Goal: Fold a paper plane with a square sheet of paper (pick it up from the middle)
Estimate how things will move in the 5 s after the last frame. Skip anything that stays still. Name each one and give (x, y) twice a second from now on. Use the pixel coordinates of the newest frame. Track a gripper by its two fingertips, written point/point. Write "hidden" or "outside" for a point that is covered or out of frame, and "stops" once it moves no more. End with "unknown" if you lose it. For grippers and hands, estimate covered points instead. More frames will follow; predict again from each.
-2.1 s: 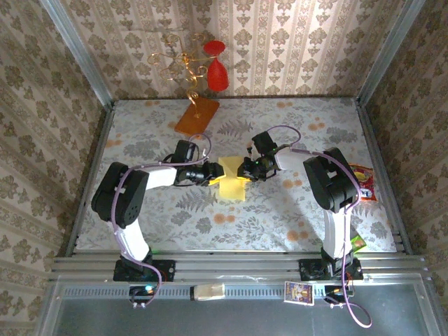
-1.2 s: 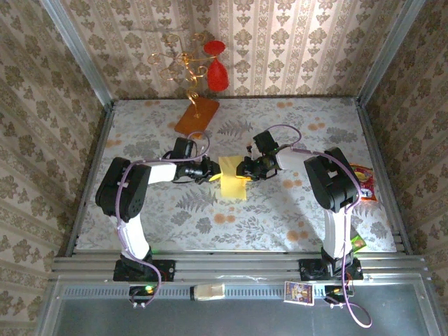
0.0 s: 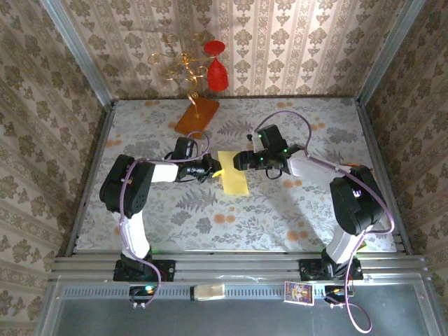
yellow paper sheet: (233, 173) (233, 174) (233, 174) (232, 174) (232, 175) (232, 176) (231, 181) (231, 185) (232, 188) stops
robot's left gripper: (224, 169)/(224, 169) (224, 170)/(224, 170) (224, 170)/(224, 170) (224, 170)/(224, 170) (224, 171)/(224, 171) (220, 169)/(222, 167) (217, 163)/(220, 160) (228, 169)/(229, 169) (227, 175)/(228, 174) stops
robot's right gripper: (236, 163)/(252, 161) (225, 189)/(237, 177) (227, 193)/(237, 179) (231, 186)/(238, 176) (236, 187)/(240, 181) (235, 187)/(236, 185) (229, 197)/(231, 196) (231, 203)/(232, 202) (236, 199)/(238, 198) stops

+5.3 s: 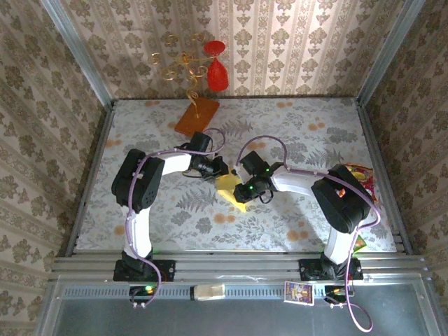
robot's left gripper: (227, 175)/(229, 174) (227, 175)/(229, 174) (228, 175)/(229, 174) (228, 175)/(229, 174) (220, 169)/(224, 167) (224, 184)/(225, 183) (228, 190)/(229, 190) (226, 193)/(227, 192) (224, 194)/(225, 194) (225, 192)/(226, 192) (223, 188)/(225, 187)

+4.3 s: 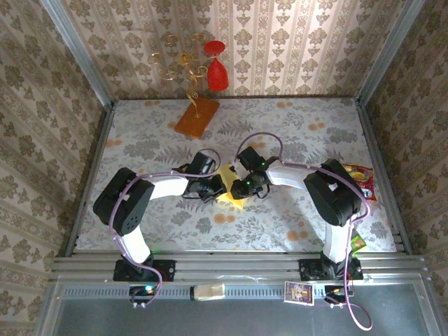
robot's left gripper: (224, 193)/(225, 193) (225, 191)/(226, 190) (222, 177)/(224, 175) (222, 175)/(223, 175) (221, 177)/(222, 176) (221, 177)/(222, 176) (221, 177)/(223, 176) (222, 177)/(223, 176) (221, 171)/(224, 170) (226, 186)/(227, 186) (228, 189)/(229, 189)

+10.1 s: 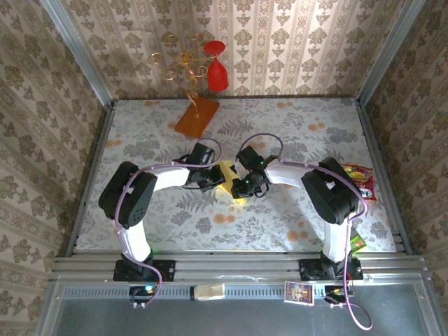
robot's left gripper: (223, 182)/(224, 181) (222, 183)/(223, 183) (221, 183)/(222, 183) (222, 183)/(222, 183) (222, 183)/(222, 183) (222, 184)/(222, 183) (222, 183)/(223, 183) (222, 182)/(224, 182) (228, 174)/(229, 174) (232, 186)/(232, 186) (230, 186)/(231, 185)
robot's right gripper: (236, 196)/(237, 196) (235, 196)/(237, 195) (230, 192)/(232, 191) (229, 193)/(230, 192) (233, 195)/(234, 195) (244, 203)/(245, 202) (240, 187)/(243, 187) (238, 191)/(240, 192) stops

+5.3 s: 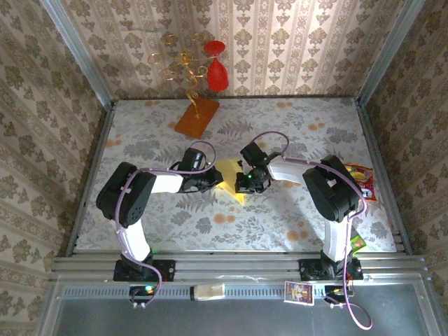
yellow paper sheet: (230, 178) (231, 178) (231, 178) (231, 178) (232, 178) (232, 178) (232, 178) (227, 174) (224, 171) stops
robot's left gripper: (221, 180)/(222, 180) (209, 173)/(211, 171) (207, 179)/(216, 174) (214, 183)/(223, 177) (219, 182)/(225, 177) (225, 179)/(229, 176) (227, 180)/(230, 178) (220, 176)/(221, 176) (214, 173)/(215, 173) (217, 171)/(218, 171) (218, 171)/(219, 170)
robot's right gripper: (240, 192)/(240, 192) (236, 191)/(239, 192) (232, 185)/(238, 186) (237, 185)/(243, 186) (238, 184)/(242, 185) (240, 184)/(242, 185) (241, 186)/(243, 186) (243, 179)/(251, 180) (241, 177)/(254, 174) (228, 186)/(238, 179) (228, 184)/(235, 178)

